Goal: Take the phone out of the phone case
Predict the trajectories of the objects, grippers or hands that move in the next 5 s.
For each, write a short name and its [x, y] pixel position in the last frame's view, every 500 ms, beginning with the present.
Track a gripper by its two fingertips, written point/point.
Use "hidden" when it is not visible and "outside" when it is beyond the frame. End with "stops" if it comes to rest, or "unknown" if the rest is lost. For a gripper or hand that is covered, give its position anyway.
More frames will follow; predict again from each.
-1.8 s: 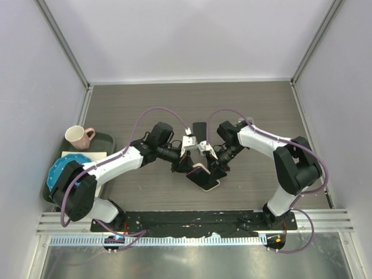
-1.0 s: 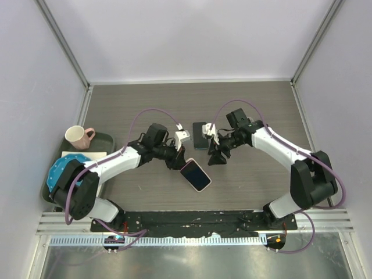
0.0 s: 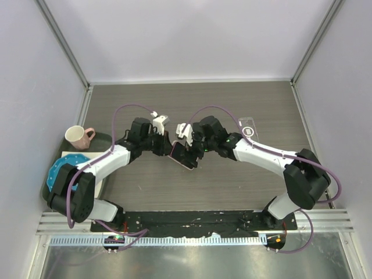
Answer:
purple phone: [183, 155] [183, 154] [182, 153] [183, 153] [185, 153] [191, 152] [200, 162] [203, 165] stops
beige phone case: [183, 155] [183, 154] [182, 153] [183, 153] [185, 153] [190, 152] [175, 143] [167, 139] [162, 135] [172, 129] [191, 137]
robot's left gripper: [174, 149]/[175, 150] [172, 149]/[173, 149] [173, 148]/[174, 148] [173, 147]/[174, 148] [173, 147]/[174, 147] [177, 145]/[178, 146] [160, 137]/[161, 138] [158, 138]/[159, 138] [153, 134]/[154, 135] [156, 127]/[157, 128] [186, 133]/[186, 134]
robot's right gripper: [182, 162]/[186, 145] [175, 159]/[179, 142] [173, 158]/[177, 141] [173, 155]/[177, 140] [174, 154]/[179, 140] [180, 153]/[185, 137] [191, 139]/[191, 139] [205, 145]/[208, 137] [208, 177]/[210, 163] [213, 172]/[218, 158] [213, 150]/[217, 132]

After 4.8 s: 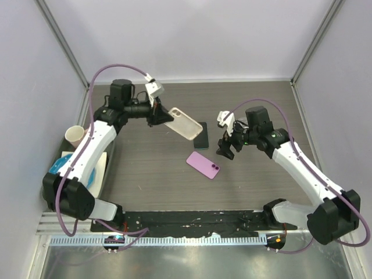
beige phone case: [183, 123] [199, 150] [205, 152] [213, 142] [221, 133] [227, 128] [228, 128] stops
robot's left gripper: [174, 117]/[174, 118] [191, 141]/[191, 142] [195, 145]/[196, 146] [187, 132]/[191, 149] [177, 128]/[184, 145] [175, 129]/[183, 147] [176, 129]/[183, 146] [176, 129]/[184, 146] [171, 127]/[180, 144] [160, 129]/[170, 146] [156, 130]/[166, 147]
robot's right gripper: [217, 152]/[224, 136] [210, 153]/[212, 137] [206, 152]/[206, 151] [214, 147]/[214, 145] [228, 133]/[230, 133] [232, 127]/[233, 127] [233, 128]/[235, 128] [232, 134]/[241, 132] [223, 136]/[236, 124] [228, 175]/[233, 158] [220, 175]/[220, 166]

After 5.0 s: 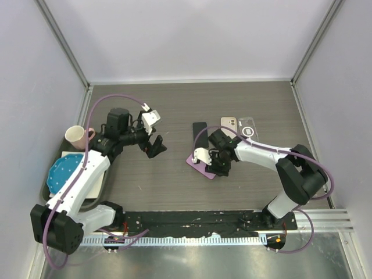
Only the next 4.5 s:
purple phone: [203, 165] [181, 157] [172, 150] [171, 149] [171, 149] [171, 148] [171, 142] [170, 138] stops
robot's left gripper: [156, 130]/[166, 147] [150, 129]/[162, 145] [152, 141]/[161, 158] [167, 154]/[172, 172] [169, 150]/[173, 169] [166, 145]/[167, 164] [168, 137]/[170, 156] [161, 131]/[164, 150] [154, 125]/[165, 143] [100, 115]/[125, 121]
robot's right gripper: [220, 175]/[220, 166] [195, 170]/[195, 167] [198, 154]/[199, 149] [220, 149]/[227, 131] [228, 142]/[239, 124] [230, 139]/[242, 122] [231, 139]/[244, 122] [233, 138]/[246, 121] [254, 129]/[275, 118] [294, 125]/[323, 131]

